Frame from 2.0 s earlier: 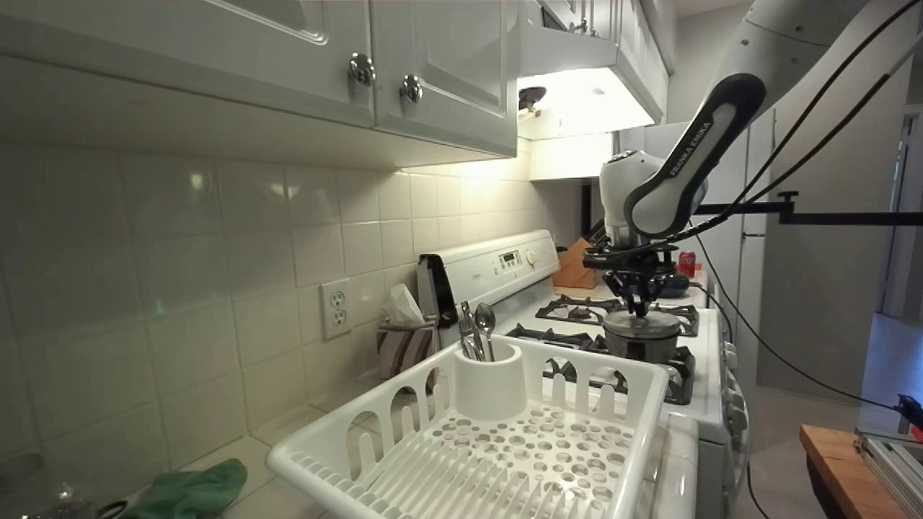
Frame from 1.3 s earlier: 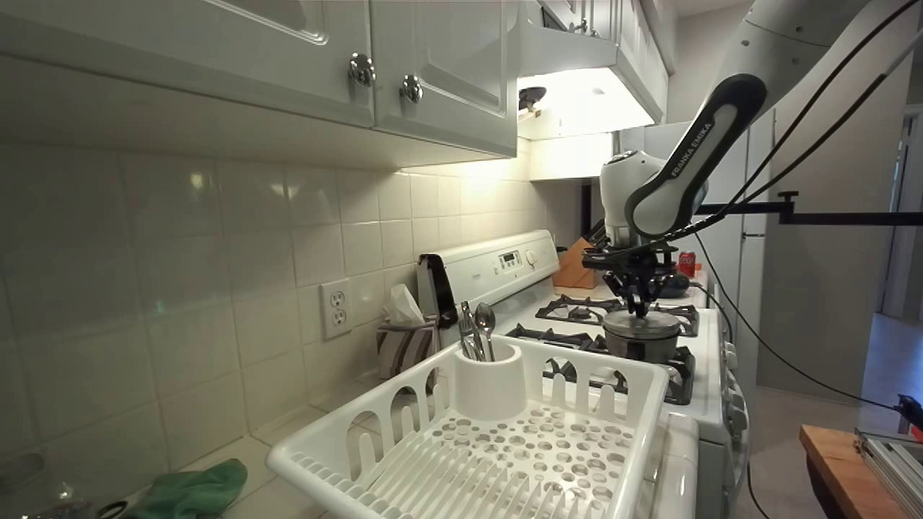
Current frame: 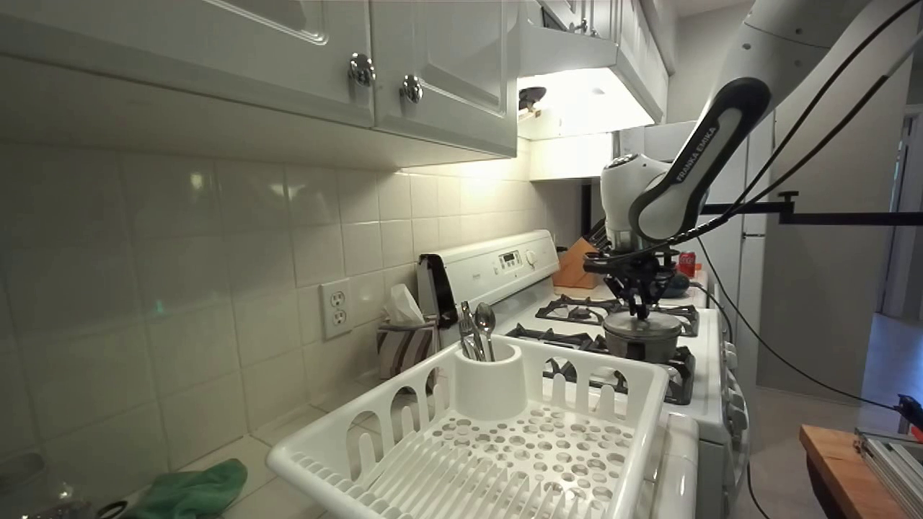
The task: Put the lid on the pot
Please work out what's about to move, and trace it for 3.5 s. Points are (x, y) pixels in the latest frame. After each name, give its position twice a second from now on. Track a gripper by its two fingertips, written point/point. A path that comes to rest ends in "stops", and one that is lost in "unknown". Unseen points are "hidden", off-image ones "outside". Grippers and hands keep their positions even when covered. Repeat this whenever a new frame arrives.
gripper: (646, 314)/(636, 312) (646, 315)/(635, 313) (645, 315)/(635, 313) (654, 315)/(626, 309) (652, 313)/(615, 304) (650, 303)/(610, 294) (649, 284)/(605, 280) (639, 269)/(596, 274)

